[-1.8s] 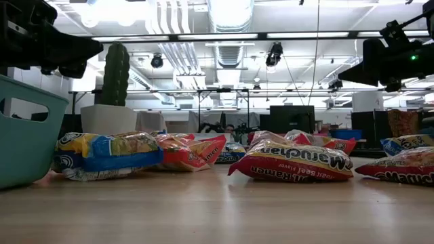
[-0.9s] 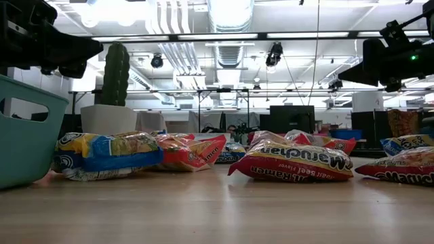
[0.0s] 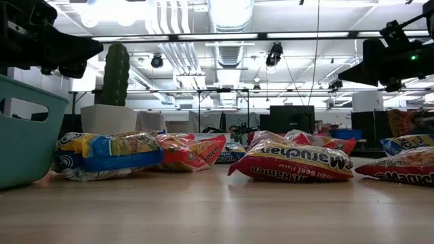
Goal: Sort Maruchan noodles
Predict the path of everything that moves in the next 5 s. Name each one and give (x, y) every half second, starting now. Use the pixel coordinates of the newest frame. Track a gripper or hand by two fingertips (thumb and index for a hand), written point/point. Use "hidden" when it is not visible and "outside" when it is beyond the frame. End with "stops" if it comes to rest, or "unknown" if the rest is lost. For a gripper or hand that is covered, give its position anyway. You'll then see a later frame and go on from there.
robot's left gripper: (102, 49)/(100, 47) (102, 49)/(100, 47) (102, 49)/(100, 47) outside outside outside outside (186, 10)/(185, 8) (191, 8)/(191, 7) (175, 11)/(175, 10) (167, 21)/(167, 21)
robot's right gripper: (338, 90)/(338, 90) (338, 90)/(338, 90) (338, 90)/(338, 90) (338, 90)/(338, 90) (338, 90)/(338, 90) (338, 90)/(338, 90) (337, 88)/(337, 89) (326, 55)/(326, 55) (305, 68)/(305, 68) (303, 96)/(303, 96) (292, 110)/(294, 110)

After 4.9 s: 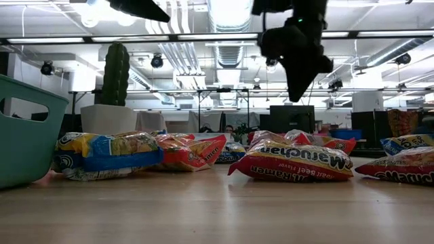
orange ramen packet: (319, 144) (319, 144) (314, 139) (302, 126) (274, 97) (260, 76) (273, 96) (273, 117) (268, 126) (265, 128) (264, 127)
hand on the left: outside outside outside outside outside outside outside outside (385, 90)/(381, 88) (365, 88)/(362, 83) (339, 88)/(336, 83)
hand on the right: outside outside outside outside outside outside (393, 91)/(390, 85) (394, 87)/(390, 81) (410, 80)/(407, 76) (398, 79)/(394, 73) (375, 79)/(370, 73)
robot's right gripper: (293, 107)/(294, 107) (291, 131)/(297, 128) (286, 163)/(293, 153) (290, 155)/(290, 155) (264, 76)/(264, 76) (257, 49)/(257, 49) (281, 87)/(281, 87) (273, 106)/(274, 106) (269, 125)/(269, 126) (259, 122)/(264, 125) (258, 122)/(264, 124)

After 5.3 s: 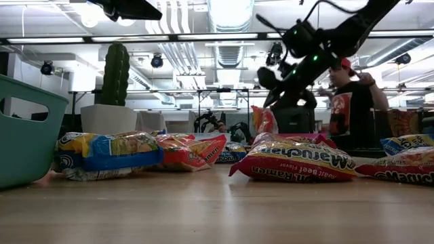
hand on the left: (323, 91)/(318, 88) (297, 89)/(292, 86) (270, 87)/(267, 80) (278, 81)/(276, 75) outside outside outside outside outside outside outside
hand on the right: (359, 79)/(354, 73) (344, 74)/(339, 67) (337, 81)/(336, 77) (355, 79)/(360, 73) (340, 89)/(338, 86) (353, 145)/(355, 150) (335, 142)/(336, 147) (370, 145)/(372, 150) (376, 142)/(379, 147) (381, 140)/(384, 145) (377, 142)/(379, 147)
robot's left gripper: (160, 17)/(160, 17) (160, 18)/(160, 17) (167, 58)/(168, 57) (189, 91)/(190, 91) (200, 124)/(201, 125) (210, 148)/(211, 149) (217, 150)/(218, 151) (209, 117)/(209, 117) (200, 119)/(200, 119) (206, 129)/(206, 129) (204, 150)/(205, 150)
robot's right gripper: (265, 109)/(270, 111) (266, 78)/(270, 82) (276, 106)/(279, 109) (267, 127)/(269, 129) (265, 122)/(267, 124) (265, 121)/(267, 123) (261, 118)/(271, 126) stops

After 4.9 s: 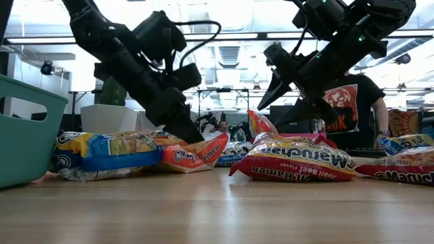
blue ramen packet: (226, 155) (226, 155) (226, 155) (226, 155) (227, 150) (228, 132) (223, 116) (221, 134) (226, 152) stops
hand on the left: outside outside outside outside outside (300, 88)/(297, 84) (308, 82)/(302, 77) (306, 83)/(300, 79) (303, 84)/(298, 84) (303, 91)/(298, 90) outside
hand on the right: (376, 142)/(378, 148) (381, 140)/(384, 144) (374, 136)/(374, 140) (366, 131)/(363, 136) (367, 131)/(364, 137) (369, 129)/(367, 134) (369, 129)/(367, 135) (368, 131)/(366, 137) (368, 131)/(365, 138) (369, 131)/(366, 138) (371, 132)/(370, 138)
robot's left gripper: (205, 146)/(205, 146) (202, 157)/(203, 158) (203, 157)/(203, 158) (204, 156)/(204, 157) (204, 156)/(204, 156) (197, 108)/(196, 108) (184, 49)/(183, 49) (164, 38)/(164, 38) (159, 38)/(159, 38) (182, 74)/(181, 74) (192, 90)/(191, 90)
robot's right gripper: (258, 115)/(273, 129) (248, 137)/(264, 149) (237, 149)/(254, 159) (226, 150)/(241, 159) (230, 146)/(231, 146) (228, 116)/(228, 116) (220, 97)/(220, 97) (207, 59)/(207, 59) (217, 77)/(217, 77) (254, 127)/(254, 127) (256, 157)/(256, 157)

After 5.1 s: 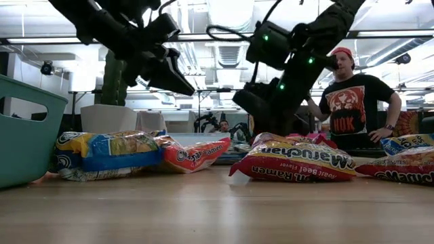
blue ramen packet: (224, 154) (224, 153) (221, 150) (218, 147) (219, 147) (219, 147) (219, 147) (219, 147) (215, 147) (216, 139) (217, 110)
hand on the left: outside (311, 84)/(305, 80) (308, 86)/(304, 84) outside outside outside outside outside outside (286, 105)/(279, 107) (302, 90)/(296, 85)
robot's left gripper: (192, 92)/(192, 93) (196, 127)/(195, 129) (195, 149)/(195, 150) (192, 157)/(191, 158) (194, 158)/(194, 160) (194, 158)/(194, 159) (195, 158)/(194, 159) (195, 157)/(195, 159) (195, 157)/(195, 159) (191, 145)/(190, 146) (182, 78)/(182, 78)
robot's right gripper: (250, 156)/(250, 156) (243, 132)/(243, 132) (245, 133)/(254, 138) (235, 133)/(256, 148) (232, 128)/(253, 146) (233, 128)/(254, 145) (234, 128)/(255, 144) (214, 137)/(233, 154) (216, 139)/(230, 150) (221, 135)/(221, 136) (217, 94)/(217, 95)

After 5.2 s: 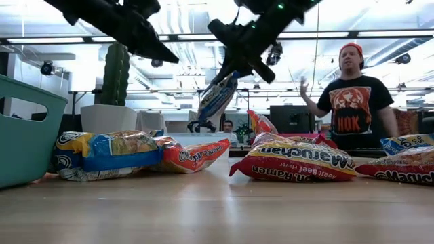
blue ramen packet: (218, 99) (222, 103) (223, 124) (225, 132) (229, 136) stops
hand on the left: (308, 83)/(302, 77) (307, 102)/(299, 101) (311, 130)/(307, 134) (292, 122)/(285, 128) (289, 123)/(280, 131) outside outside (224, 108)/(216, 109) outside outside outside
hand on the right: outside outside outside outside outside (362, 138)/(367, 145) (332, 138)/(338, 144) outside (239, 146)/(247, 149) outside outside
robot's left gripper: (177, 62)/(177, 61) (170, 58)/(169, 58) (170, 59)/(169, 59) (170, 60)/(169, 59) (169, 62)/(168, 62) (171, 83)/(170, 82) (157, 114)/(158, 113) (135, 104)/(134, 102) (198, 95)/(194, 89) (267, 98)/(274, 89) (268, 136)/(280, 129)
robot's right gripper: (218, 87)/(218, 88) (219, 97)/(219, 97) (219, 122)/(219, 122) (224, 127)/(230, 127) (229, 105)/(238, 105) (229, 76)/(234, 79) (265, 56)/(265, 65) (281, 39)/(279, 47) (290, 48)/(285, 55) outside/(309, 2) outside

